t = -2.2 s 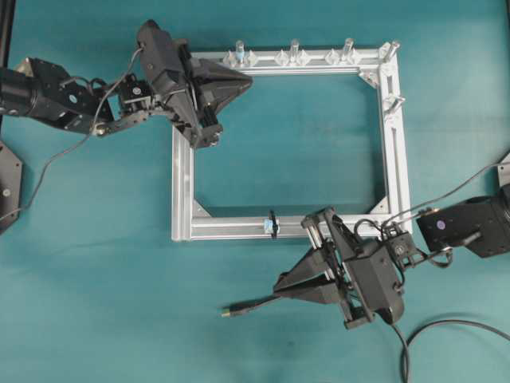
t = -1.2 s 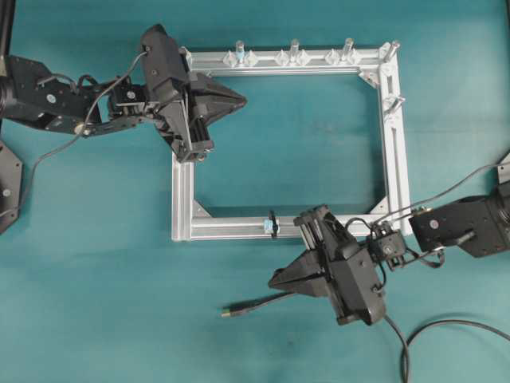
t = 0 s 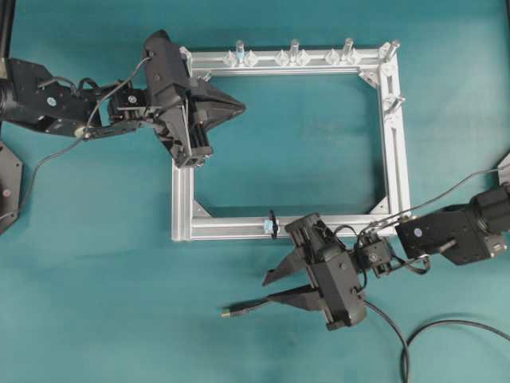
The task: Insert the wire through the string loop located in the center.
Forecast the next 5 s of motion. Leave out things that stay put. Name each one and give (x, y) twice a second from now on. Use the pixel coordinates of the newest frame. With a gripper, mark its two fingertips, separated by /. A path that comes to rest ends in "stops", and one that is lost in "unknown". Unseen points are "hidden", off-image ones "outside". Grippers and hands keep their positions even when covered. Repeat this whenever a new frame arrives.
black USB cable: (392, 324) (392, 324) (392, 324) (392, 324) (392, 324) (394, 323) (397, 322) (401, 322) (407, 317) (414, 311) (426, 301)
robot's left gripper: (240, 106)/(242, 111) (239, 108)/(240, 112) (239, 108)/(240, 113) (238, 107)/(240, 111) (239, 109)/(240, 114) (239, 110)/(240, 114) (239, 112)/(240, 117) (237, 116)/(238, 121) stops
robot's right gripper: (272, 309)/(262, 284) (272, 314)/(263, 291) (270, 319)/(261, 296) (273, 314)/(266, 298) (273, 308)/(271, 302) (272, 310)/(270, 304) (274, 307)/(272, 301) (280, 304)/(278, 297) (286, 301)/(283, 295) (307, 291)/(305, 284) (333, 247)/(332, 240)

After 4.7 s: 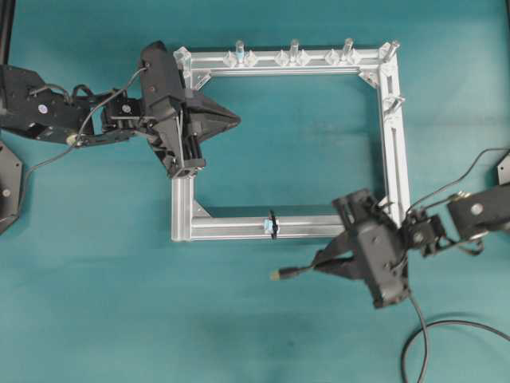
black USB cable: (417, 308) (433, 296) (436, 292) (436, 291) (435, 292) (419, 290) (397, 284) (388, 282) stops
robot's left gripper: (235, 118)/(237, 123) (235, 118)/(237, 123) (235, 119)/(236, 123) (236, 119)/(237, 123) (236, 119)/(237, 123) (236, 119)/(237, 123) (235, 119)/(237, 124) (234, 128)/(235, 133) (236, 140)/(237, 145) (239, 160)/(241, 208) (233, 189)/(230, 238)
robot's right gripper: (316, 273)/(314, 266) (345, 228)/(344, 221) (350, 218)/(349, 212) (350, 218)/(349, 212) (349, 219)/(348, 212) (323, 223)/(322, 216) (292, 222)/(292, 215) (279, 219)/(278, 212) stops

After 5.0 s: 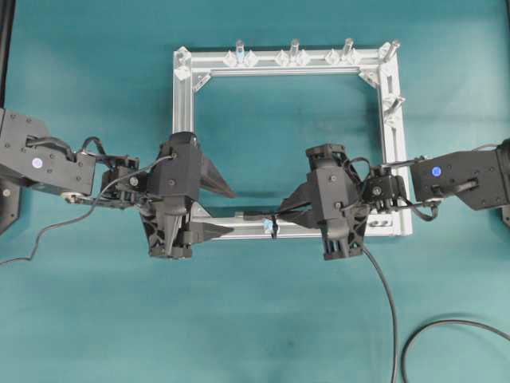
black USB cable: (384, 281) (384, 281) (384, 281) (384, 281) (384, 281) (383, 280) (382, 280) (379, 281) (345, 283) (317, 280) (308, 278)
robot's left gripper: (232, 189)/(229, 238) (239, 191)/(236, 240) (255, 195)/(253, 243) (258, 191)/(258, 236) (258, 206)/(258, 220) (259, 207)/(258, 220) (260, 205)/(259, 219) (254, 209)/(254, 223) (218, 214)/(216, 228) (179, 207)/(178, 221) (147, 201)/(146, 215)
robot's right gripper: (279, 219)/(278, 212) (279, 219)/(278, 212) (279, 219)/(278, 212) (278, 219)/(277, 212) (277, 217)/(277, 211) (279, 220)/(278, 213) (285, 242)/(279, 199) (307, 236)/(301, 193) (326, 233)/(320, 190) stops

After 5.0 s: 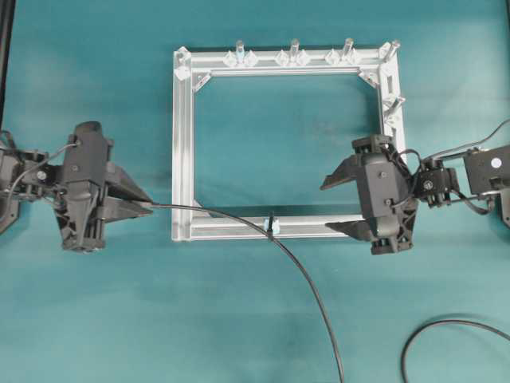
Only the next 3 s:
robot's left gripper: (147, 201)/(146, 215) (142, 202)/(142, 216) (145, 208)/(145, 218) (142, 202)/(141, 227) (144, 190)/(142, 232) (140, 157)/(140, 202) (126, 147)/(126, 193)
robot's right gripper: (326, 233)/(321, 190) (326, 233)/(321, 190) (326, 233)/(321, 190) (327, 233)/(321, 190) (326, 233)/(321, 190) (337, 227)/(331, 180) (357, 216)/(352, 171)

